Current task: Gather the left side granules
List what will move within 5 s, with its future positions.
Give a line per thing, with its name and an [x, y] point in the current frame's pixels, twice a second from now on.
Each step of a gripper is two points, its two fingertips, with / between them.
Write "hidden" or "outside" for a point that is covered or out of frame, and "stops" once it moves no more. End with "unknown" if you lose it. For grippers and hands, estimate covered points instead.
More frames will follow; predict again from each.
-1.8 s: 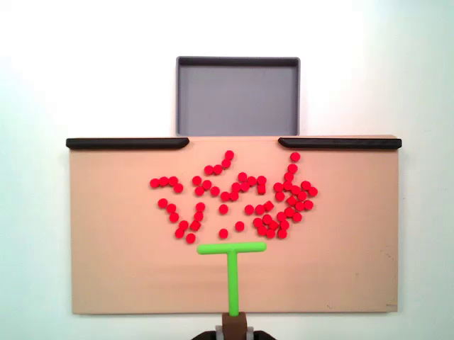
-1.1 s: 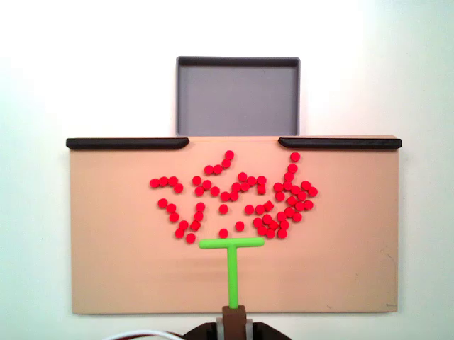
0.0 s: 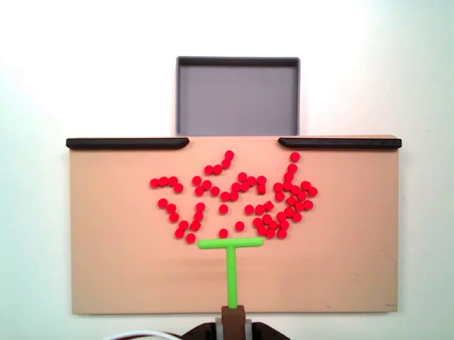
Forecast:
green T-shaped pusher: [232, 289] [220, 290] [179, 279] [143, 277] [124, 265] [102, 243] [81, 225] [87, 208] [96, 205] [105, 205] [114, 203]
black robot gripper: [221, 319]/[245, 319] [202, 317]/[227, 323] [154, 299]/[176, 314] [110, 287]/[127, 310] [90, 265]/[100, 291] [72, 234]/[75, 260] [55, 217]/[58, 242] [62, 201]/[64, 223] [72, 197]/[74, 218] [82, 197]/[84, 217] [92, 195]/[93, 215]

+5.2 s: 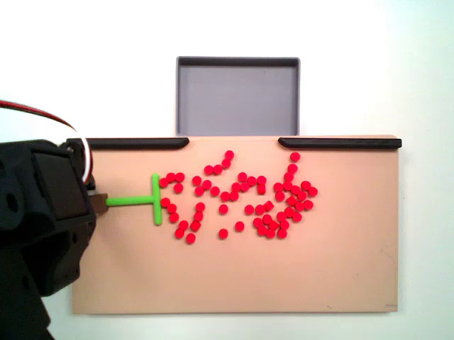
green T-shaped pusher: [117, 202] [126, 199] [133, 195] [143, 193] [157, 189] [159, 189] [157, 190] [123, 192] [140, 225] [171, 266] [207, 260]
red granule: [163, 183] [172, 183] [180, 180] [189, 178] [203, 176] stops
red granule: [171, 177] [172, 174] [180, 171] [189, 166] [199, 159] stops
red granule: [179, 177] [182, 176] [188, 175] [196, 172] [202, 166] stops
red granule: [178, 188] [180, 188] [184, 188] [190, 188] [203, 185] stops
red granule: [165, 203] [174, 200] [182, 198] [191, 197] [204, 196] stops
red granule: [172, 208] [175, 208] [182, 207] [191, 206] [204, 205] stops
red granule: [174, 217] [175, 217] [182, 216] [190, 217] stops
red granule: [197, 181] [197, 181] [197, 181] [198, 181] [211, 177] stops
red granule: [199, 191] [199, 191] [199, 191] [199, 191] [209, 191] stops
red granule: [206, 185] [206, 185] [206, 185] [206, 185] [216, 184] stops
red granule: [200, 207] [200, 207] [200, 207] [200, 207] [212, 208] stops
black robot gripper: [95, 194]/[96, 213] [104, 191]/[106, 210] [112, 188]/[113, 207] [122, 185]/[123, 204] [138, 181]/[139, 200] [140, 181]/[141, 200] [137, 182]/[138, 201] [102, 184]/[104, 204] [118, 229]/[129, 246] [149, 284]/[171, 297] [190, 282]/[215, 289]

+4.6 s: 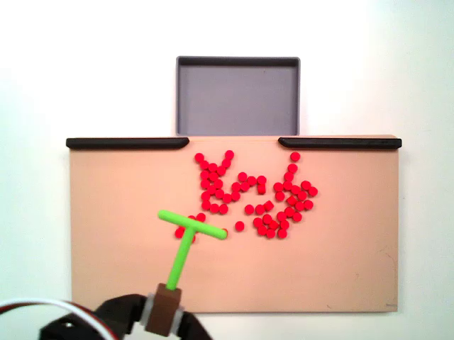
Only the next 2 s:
green T-shaped pusher: [177, 274] [215, 256] [237, 245] stops
black robot gripper: [155, 295]/[179, 307] [199, 278]/[224, 284] [225, 268]/[250, 270] stops

